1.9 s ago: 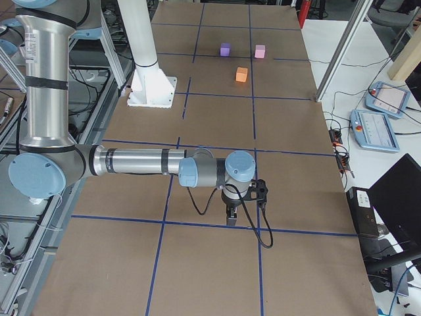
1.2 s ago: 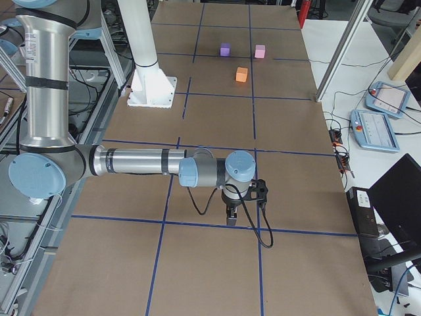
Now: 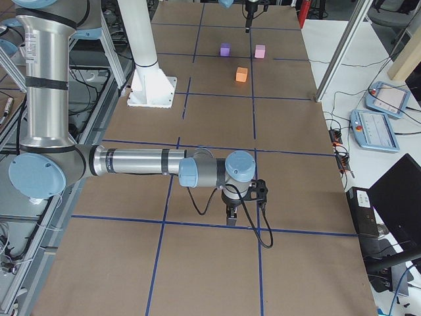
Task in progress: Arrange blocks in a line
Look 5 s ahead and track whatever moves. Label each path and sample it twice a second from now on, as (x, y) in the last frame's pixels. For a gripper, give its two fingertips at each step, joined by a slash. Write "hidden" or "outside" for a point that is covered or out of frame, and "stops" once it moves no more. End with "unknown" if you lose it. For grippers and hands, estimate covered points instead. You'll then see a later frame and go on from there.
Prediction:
orange block: (241, 74) (241, 74) (241, 74) (241, 74) (241, 74) (241, 74) (242, 74) (243, 72) (244, 61) (245, 51) (243, 48)
robot's left gripper: (246, 28)/(244, 34) (241, 43)/(240, 50) (240, 57)/(239, 65) (241, 63)/(240, 70) (240, 67)/(239, 75) (238, 70)/(237, 78) (238, 71)/(237, 79) (239, 72)/(238, 77) (242, 60)/(242, 65) (240, 49)/(241, 53) (238, 47)/(239, 51)

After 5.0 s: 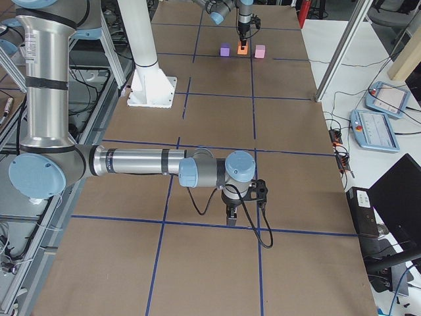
robot's left gripper: (238, 47)/(239, 51) (237, 48)/(238, 52) (237, 48)/(237, 52) (238, 47)/(238, 51) (238, 47)/(238, 51) (237, 47)/(237, 51) (237, 44)/(237, 52) (239, 43)/(239, 50) (248, 30)/(247, 37) (250, 10)/(249, 17) outside/(239, 5)

